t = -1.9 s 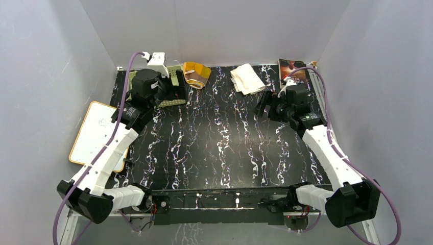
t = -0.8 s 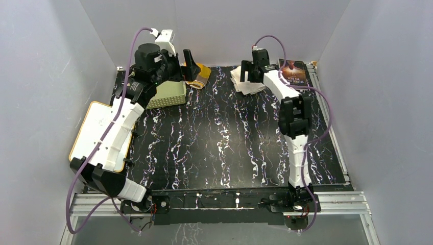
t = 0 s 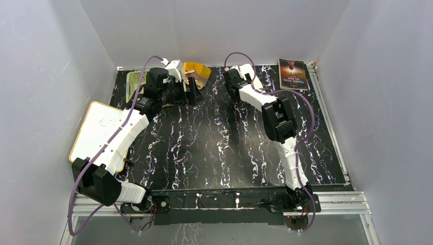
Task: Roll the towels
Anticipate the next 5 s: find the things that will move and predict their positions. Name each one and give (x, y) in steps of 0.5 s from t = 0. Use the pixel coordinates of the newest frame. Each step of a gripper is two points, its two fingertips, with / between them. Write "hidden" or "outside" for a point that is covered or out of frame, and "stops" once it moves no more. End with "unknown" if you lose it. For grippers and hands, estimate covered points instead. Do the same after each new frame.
white towel: (246, 78) (244, 78) (245, 79) (245, 80) (230, 86) (211, 93) (222, 131) (223, 133) (217, 122) (214, 93) (219, 134)
robot's left gripper: (186, 97)/(204, 97) (182, 96)/(200, 93) (178, 94)/(195, 91) (180, 98)/(196, 97) (172, 100)/(186, 96) (146, 97)/(158, 88) (189, 119)/(202, 117) (197, 136)/(211, 135) (203, 125)/(204, 125) (177, 59)/(184, 59) (170, 125)/(188, 124)
robot's right gripper: (241, 97)/(254, 91) (250, 96)/(252, 95) (211, 68)/(228, 63) (239, 91)/(254, 88) (244, 90)/(246, 89) (199, 92)/(201, 92) (248, 126)/(267, 130) (243, 126)/(259, 129) (237, 127)/(238, 127) (238, 66)/(239, 66) (258, 142)/(259, 142)

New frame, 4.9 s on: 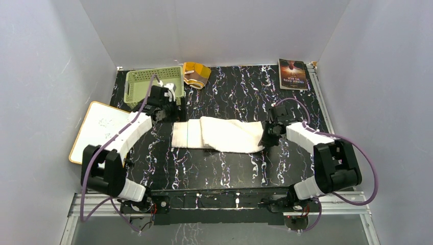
white towel: (219, 134) (219, 134) (219, 134) (214, 131) (204, 106) (199, 102) (215, 129) (247, 162) (260, 144) (266, 138) (267, 137)
robot's left gripper: (170, 119)/(188, 118) (169, 125)/(180, 124) (171, 117)/(178, 117) (176, 118)/(176, 118) (155, 82)/(156, 82) (133, 62)/(134, 62) (100, 100)/(119, 96) (156, 120)/(167, 118) (186, 150)/(198, 148) (205, 143)/(215, 142) (210, 145)/(219, 145)
robot's right gripper: (259, 144)/(260, 144) (252, 116)/(264, 119) (252, 120)/(263, 122) (259, 120)/(260, 120) (260, 92)/(261, 92) (267, 69)/(269, 69) (296, 75)/(297, 75) (269, 105)/(271, 106) (306, 94)/(307, 95) (303, 91)/(304, 92) (303, 91)/(303, 92)

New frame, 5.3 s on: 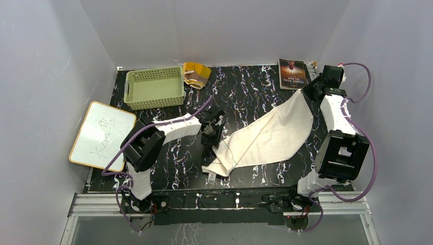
white towel: (267, 137) (251, 129) (212, 84) (207, 108) (213, 153) (212, 137) (211, 133) (210, 139) (210, 141) stops
robot's left gripper: (212, 147)/(218, 148) (195, 133)/(195, 133) (138, 69)/(139, 69) (117, 92)/(118, 92) (153, 122)/(153, 122) (150, 108)/(151, 108) (149, 111)/(150, 111) (151, 125)/(151, 125) (153, 134)/(154, 134) (143, 130)/(144, 130) (133, 133)/(143, 129)
robot's right gripper: (303, 90)/(304, 91) (303, 85)/(304, 86) (269, 64)/(270, 64) (291, 73)/(293, 73) (268, 115)/(269, 115) (267, 96)/(268, 97) (272, 100)/(273, 101) (276, 120)/(277, 120) (276, 133)/(277, 134) (277, 137)/(279, 138) (274, 133)/(288, 143)

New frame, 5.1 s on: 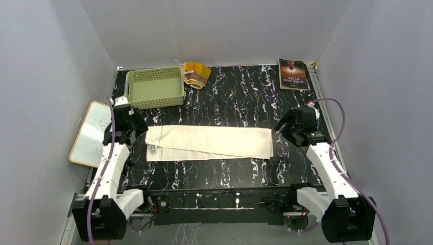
robot's left gripper: (130, 130)/(141, 125) (144, 142)/(154, 138) (146, 149)/(155, 144) (152, 144)/(152, 144) (152, 143)/(152, 143) (152, 143)/(153, 143) (152, 143)/(153, 143) (153, 145)/(153, 144) (155, 154)/(156, 154) (156, 160)/(156, 160) (150, 150)/(162, 139)
robot's right gripper: (275, 128)/(288, 138) (266, 124)/(279, 131) (265, 135)/(277, 141) (265, 141)/(278, 148) (262, 152)/(273, 158) (263, 153)/(272, 159) (267, 156)/(271, 159) (271, 150)/(272, 151) (281, 142)/(282, 143) (282, 147)/(283, 148) (278, 142)/(289, 150)

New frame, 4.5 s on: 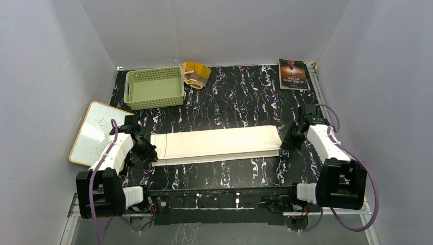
white towel: (215, 146) (215, 146) (215, 146) (215, 146) (216, 142) (217, 138) (213, 135) (208, 132) (203, 130) (197, 128) (202, 127)
robot's left gripper: (156, 160)/(156, 160) (149, 147)/(161, 136) (146, 140)/(155, 136) (149, 145)/(154, 143) (149, 145)/(155, 143) (157, 139)/(158, 138) (154, 126)/(164, 122) (161, 139)/(171, 135) (168, 143)/(169, 142) (147, 132)/(147, 132) (151, 116)/(151, 116)
robot's right gripper: (282, 147)/(283, 148) (278, 141)/(289, 149) (274, 132)/(284, 139) (267, 131)/(271, 133) (254, 136)/(256, 137) (258, 128)/(259, 129) (266, 118)/(267, 119) (268, 111)/(269, 111) (269, 105)/(270, 105) (267, 106)/(268, 106) (264, 109)/(265, 110)

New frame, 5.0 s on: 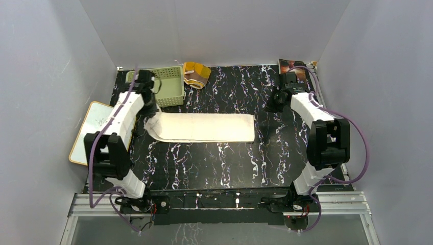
white towel: (202, 127) (211, 127) (219, 127) (222, 127) (223, 127) (223, 127) (225, 127) (227, 128) (229, 127) stops
robot's left gripper: (150, 117)/(150, 116) (208, 115)/(209, 115) (221, 115)/(222, 115) (234, 120)/(234, 120) (239, 120)/(246, 120) (205, 104)/(207, 104) (207, 115)/(209, 115) (198, 122)/(200, 122) (201, 138)/(202, 137) (211, 144)/(212, 144) (183, 103)/(196, 100)
robot's right gripper: (264, 109)/(265, 110) (265, 107)/(266, 107) (266, 108)/(267, 108) (266, 109)/(267, 110) (264, 110)/(268, 112) (241, 106)/(242, 106) (230, 124)/(231, 125) (245, 126)/(246, 126) (245, 120)/(247, 120) (238, 101)/(242, 102) (228, 87)/(245, 86)

